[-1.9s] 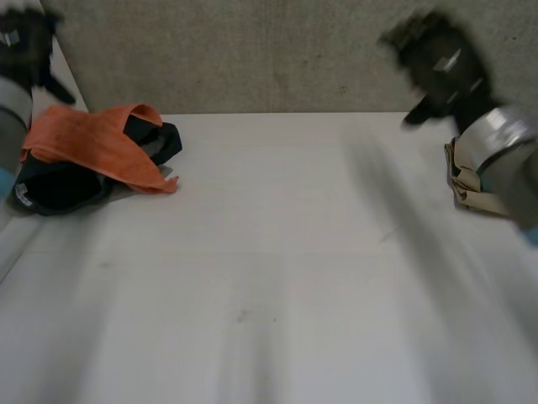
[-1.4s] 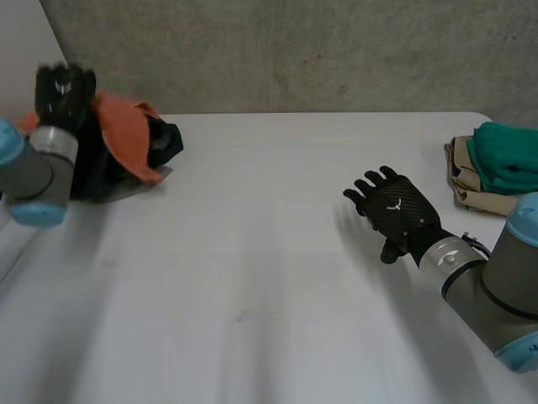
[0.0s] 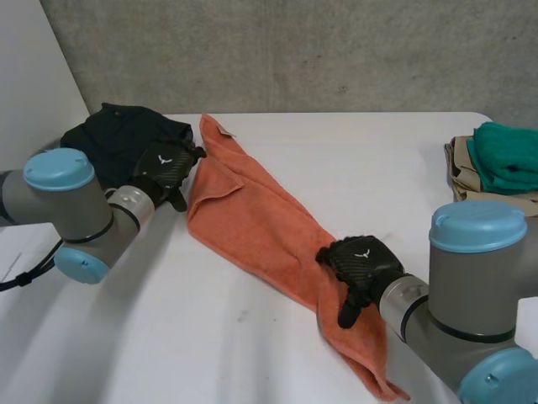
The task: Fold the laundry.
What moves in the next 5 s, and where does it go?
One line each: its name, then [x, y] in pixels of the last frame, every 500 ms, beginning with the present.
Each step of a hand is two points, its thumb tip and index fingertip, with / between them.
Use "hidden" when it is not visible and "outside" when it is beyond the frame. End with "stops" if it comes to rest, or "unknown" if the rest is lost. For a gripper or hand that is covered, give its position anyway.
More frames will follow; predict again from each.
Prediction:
orange towel: [284, 251] [307, 202] [291, 128] [277, 146] [269, 240] [272, 238] [279, 218] [290, 132] [301, 97] [323, 178] [312, 173]
left robot hand: [182, 209]/[204, 154] [205, 228]/[235, 162] [194, 122]/[207, 79] [196, 144]/[203, 101] [198, 275]/[220, 216] [182, 272]/[215, 226] [181, 232]/[206, 197] [146, 115]/[161, 90] [134, 69]/[138, 52] [165, 153]/[169, 138] [196, 113]/[201, 91]
right robot hand: [344, 324]/[319, 258] [349, 185]/[330, 151] [382, 101]/[367, 67] [391, 127]/[375, 94] [377, 243]/[354, 210] [383, 245]/[359, 210] [394, 223]/[373, 190] [433, 117]/[423, 89] [441, 77]/[433, 53] [442, 200]/[424, 150] [381, 239]/[377, 172]

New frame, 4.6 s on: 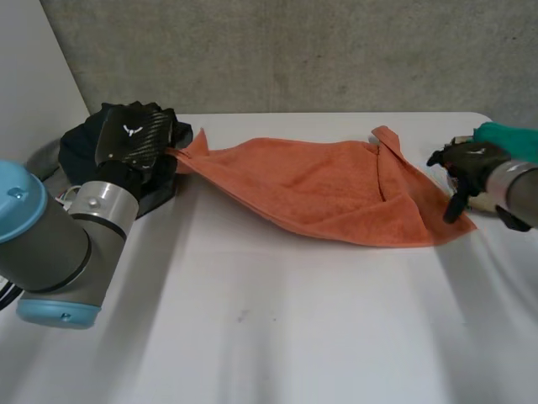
orange towel: [328, 189] [308, 168] [286, 154] [311, 135] [322, 104] [324, 159] [324, 237] [319, 223] [312, 150] [308, 115] [312, 234]
left robot hand: [168, 162]/[173, 147] [203, 101]/[207, 77] [182, 26]/[184, 13] [106, 42]/[97, 20] [108, 25]/[110, 7] [111, 137]/[125, 111] [110, 284]/[134, 246] [113, 281]/[134, 244] [118, 177]/[129, 150] [120, 123]/[124, 100] [104, 265]/[124, 223]
right robot hand: [448, 220]/[429, 163] [364, 244]/[364, 175] [416, 207]/[421, 178] outside [525, 10]/[519, 0] [526, 117]/[510, 99] [527, 250]/[498, 222] [515, 251]/[486, 220] [493, 165]/[474, 135] [483, 120]/[469, 91] [518, 237]/[492, 212]

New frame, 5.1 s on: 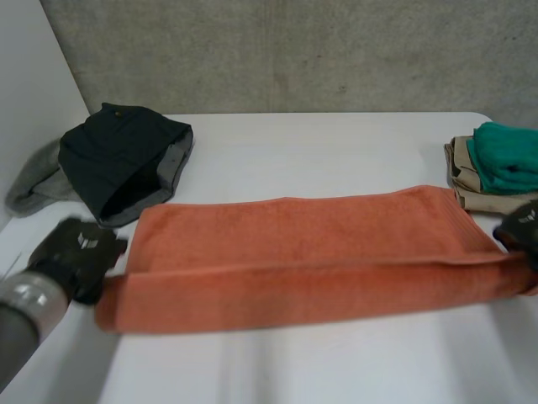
orange towel: [313, 258] [307, 244] [307, 244] [307, 244] [307, 244] [307, 244] [308, 242] [313, 231] [321, 223] [352, 226] [363, 229]
left robot hand: [101, 293]/[124, 247] [161, 202]/[171, 181] [172, 290]/[190, 234] [160, 221]/[171, 189] [163, 243]/[177, 205] [167, 266]/[182, 221] [164, 267]/[176, 238] [163, 200]/[169, 178] [162, 193]/[165, 162] [162, 206]/[167, 150] [162, 221]/[172, 143]
right robot hand: [525, 261]/[496, 236] [461, 194]/[445, 168] [460, 221]/[437, 191] [462, 215]/[440, 183] [461, 220]/[438, 189] [461, 225]/[437, 194] [459, 222]/[436, 192] [457, 188]/[440, 153] [470, 181]/[458, 126] [493, 176]/[482, 139] [437, 181]/[410, 150]

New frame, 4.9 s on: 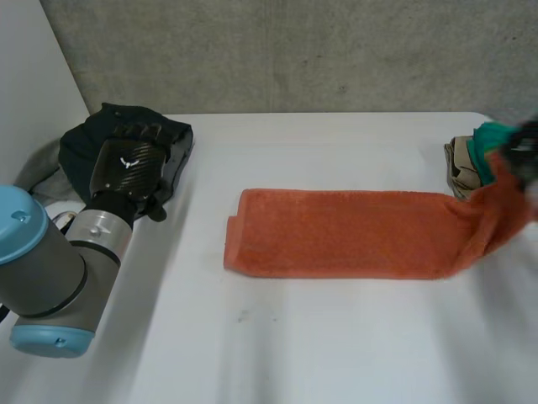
orange towel: [377, 229] [311, 234] [314, 233] [314, 234] [311, 234] [303, 235] [307, 236] [328, 242] [308, 248] [288, 253] [284, 254]
left robot hand: [161, 217]/[169, 141] [182, 219]/[201, 136] [289, 236]/[319, 151] [238, 228]/[258, 139] [195, 213]/[206, 119] [197, 183]/[204, 85] [261, 253]/[272, 176] [182, 241]/[196, 164] [220, 265]/[229, 188] [258, 289]/[262, 212] [256, 238]/[282, 153]
right robot hand: [511, 173]/[501, 150] [256, 257]/[238, 227] [365, 275]/[331, 203] [354, 242]/[329, 193] [299, 238]/[279, 206] [291, 251]/[235, 182] [382, 268]/[359, 224] [435, 244]/[408, 207] [387, 260]/[360, 213] [339, 275]/[313, 219] [327, 268]/[284, 201]

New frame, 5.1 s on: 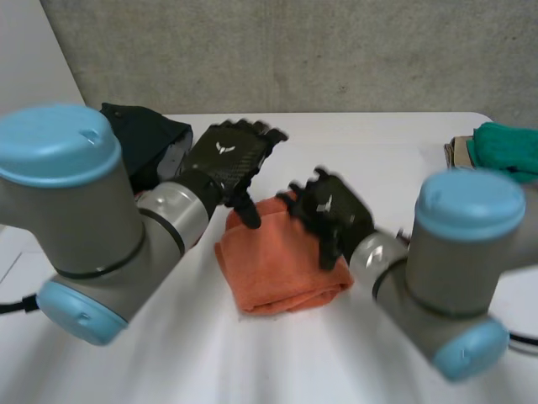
orange towel: [284, 254] [282, 247] [305, 215] [328, 183] [506, 130] [503, 143] stops
dark shorts: [126, 162] [126, 162] [126, 162] [126, 162] [126, 162] [126, 162] [126, 162] [146, 173] [197, 201] [247, 228] [282, 234]
left robot hand: [254, 224]/[285, 137] [282, 240]/[337, 152] [282, 230]/[336, 139] [282, 221]/[335, 125] [293, 206]/[340, 103] [314, 221]/[367, 118] [237, 173]/[270, 70] [125, 121]/[125, 33] [165, 153]/[173, 70] [204, 185]/[221, 107] [216, 200]/[235, 137]
right robot hand: [326, 266]/[279, 196] [303, 292]/[276, 248] [324, 232]/[302, 191] [345, 173]/[328, 135] [536, 135]/[532, 97] outside outside [427, 132]/[400, 57] [430, 175]/[404, 103] [434, 218]/[408, 149] [421, 204]/[397, 148]

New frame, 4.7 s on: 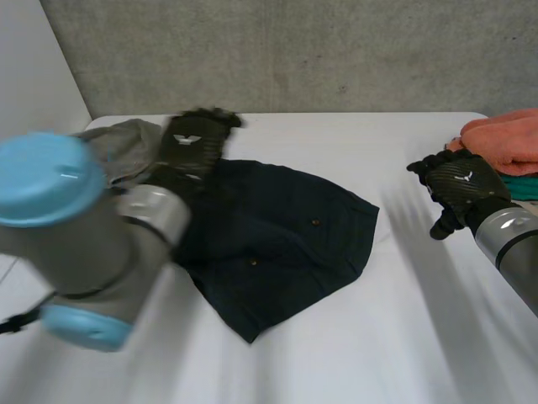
dark shorts: [267, 239] [292, 230] [316, 221] [314, 202] [306, 181] [308, 155] [306, 177] [286, 240] [286, 241] [285, 241] [280, 237]
left robot hand: [220, 198]/[240, 122] [213, 202]/[231, 147] [206, 205]/[221, 172] [190, 186]/[203, 153] [172, 160]/[183, 123] [161, 145]/[171, 105] outside [196, 182]/[202, 115] [216, 271]/[232, 205] [197, 317]/[214, 267] [177, 296]/[195, 241]
right robot hand: [435, 235]/[409, 167] [411, 184]/[390, 135] [387, 132]/[370, 103] [388, 125]/[373, 97] [395, 128]/[381, 97] [399, 130]/[387, 97] outside [357, 191]/[335, 130] [395, 266]/[361, 206] [396, 303]/[363, 254] [404, 278]/[373, 236]

